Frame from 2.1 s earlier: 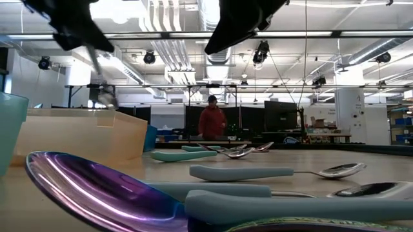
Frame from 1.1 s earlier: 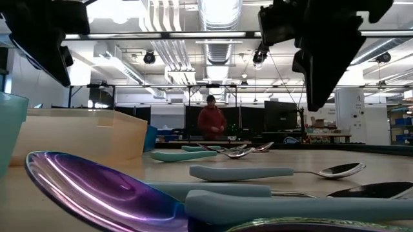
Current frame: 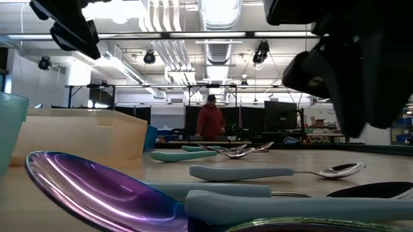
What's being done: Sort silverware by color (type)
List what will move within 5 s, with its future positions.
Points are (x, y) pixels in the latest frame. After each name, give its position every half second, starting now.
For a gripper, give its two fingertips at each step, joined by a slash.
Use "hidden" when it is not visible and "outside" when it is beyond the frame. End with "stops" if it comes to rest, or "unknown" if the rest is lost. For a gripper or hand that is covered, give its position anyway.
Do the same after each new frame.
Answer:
iridescent purple spoon: (184, 208) (184, 208) (190, 209) (183, 206) (196, 163) (221, 92) (245, 21) (246, 5) (244, 4) (245, 3) (247, 1)
spoon with gray-blue handle: (323, 208) (323, 208) (325, 209) (315, 204) (311, 202) stops
robot's left gripper: (96, 56)/(90, 42) (82, 46)/(67, 29) (60, 37)/(32, 18) (55, 36)/(24, 17) (59, 31)/(28, 10) (95, 39)/(78, 25) outside outside outside outside outside
robot's right gripper: (366, 130)/(347, 136) outside/(409, 164) outside outside outside outside outside outside outside outside outside

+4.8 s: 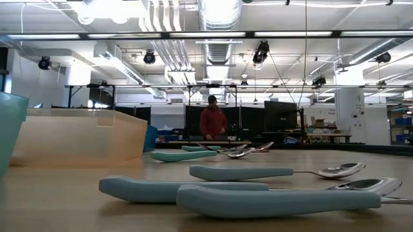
robot's left gripper: outside outside outside outside outside outside outside (94, 19)/(88, 7) (93, 27)/(91, 18) (90, 31)/(88, 23) (89, 27)/(87, 18)
robot's right gripper: outside outside outside outside outside outside outside (252, 32)/(252, 33) (229, 94)/(229, 95) (213, 141)/(211, 139) (212, 160)/(211, 158)

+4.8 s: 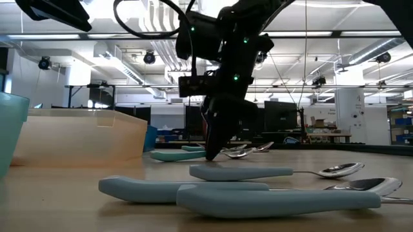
spoon with mint green handle: (201, 155) (206, 154) (192, 89) (178, 67) (163, 46) (148, 24) (148, 24) (147, 24) (147, 23) (141, 29) (126, 43)
robot's left gripper: (89, 28)/(87, 19) (83, 28)/(81, 19) (111, 33)/(115, 27) (113, 4)/outside (114, 4)/outside (116, 4)/outside (120, 4)/outside (122, 2)/outside (120, 6)/outside (124, 2)/(125, 0) (121, 7)/(122, 7)
robot's right gripper: (212, 156)/(210, 154) (215, 156)/(215, 156) (198, 94)/(199, 93) (150, 30)/(151, 30) (142, 16)/(143, 16) (142, 19)/(143, 20) (139, 17)/(140, 17) (136, 14)/(137, 15) (135, 14)/(136, 14) (133, 11)/(134, 11) (141, 15)/(149, 17)

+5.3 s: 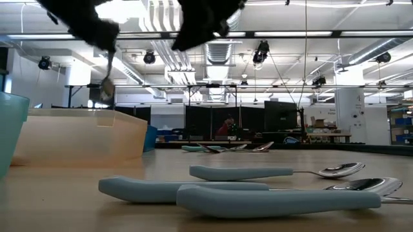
spoon with gray-blue handle: (276, 172) (276, 172) (276, 172) (276, 172) (276, 172) (276, 172) (276, 172) (278, 171) (259, 145) (207, 79) (164, 13)
robot's left gripper: (112, 48)/(114, 49) (114, 98)/(115, 99) (111, 116)/(111, 119) (139, 106)/(141, 106) (147, 58)/(142, 42) (101, 0)/outside outside outside outside outside outside
robot's right gripper: (173, 45)/(180, 46) (248, 91)/(251, 88) (280, 95)/(280, 96) (269, 85)/(268, 89) (269, 74)/(264, 81) (270, 94)/(264, 101) (285, 155)/(276, 156) (286, 193)/(282, 190) (262, 145)/(262, 145) (207, 79)/(207, 78) (163, 14)/(163, 14)

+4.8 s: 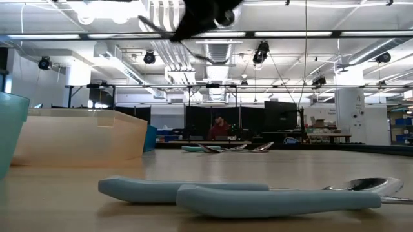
spoon with gray-blue handle: (176, 40) (162, 9) (160, 5) (155, 8) (142, 20) (91, 49) (37, 75) hidden hidden hidden hidden
robot's left gripper: outside outside outside outside outside (111, 48)/(111, 47) (64, 79)/(62, 78) (88, 88)/(82, 85) (118, 75)/(111, 68) (122, 74)/(116, 68) (130, 73)/(126, 70)
robot's right gripper: (176, 44)/(177, 44) (157, 1)/(157, 1) outside outside outside (195, 36)/(200, 38) (257, 74)/(258, 79) (270, 98)/(271, 98) (255, 119)/(255, 118) (253, 137)/(253, 136) (250, 148)/(249, 146)

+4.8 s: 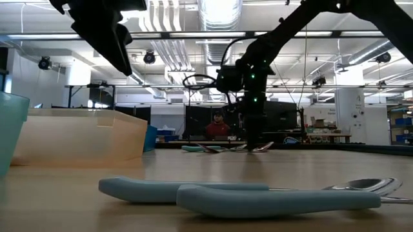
iridescent purple spoon: (249, 148) (247, 148) (247, 148) (247, 148) (249, 148) (251, 148) (254, 148) (216, 102) (179, 48) (170, 33) (169, 32)
spoon with mint green handle: (214, 148) (214, 148) (214, 148) (214, 148) (219, 148) (223, 148) stops
robot's left gripper: (129, 74)/(124, 70) (129, 74)/(124, 71) (131, 74)/(126, 71) (131, 73)/(126, 71) (131, 74)/(126, 71) (131, 74)/(126, 71) (137, 77)/(133, 75) (139, 76)/(137, 70) (143, 44)/(146, 37) (151, 14)/(152, 3) (155, 6)/(155, 5)
robot's right gripper: (253, 147)/(252, 145) (249, 145)/(248, 143) (248, 145)/(247, 143) (244, 143)/(243, 141) (244, 144)/(243, 142) (246, 152)/(245, 151) (249, 146)/(249, 146) (236, 109)/(236, 109) (171, 40)/(171, 40) (165, 26)/(165, 26) (164, 25)/(164, 25)

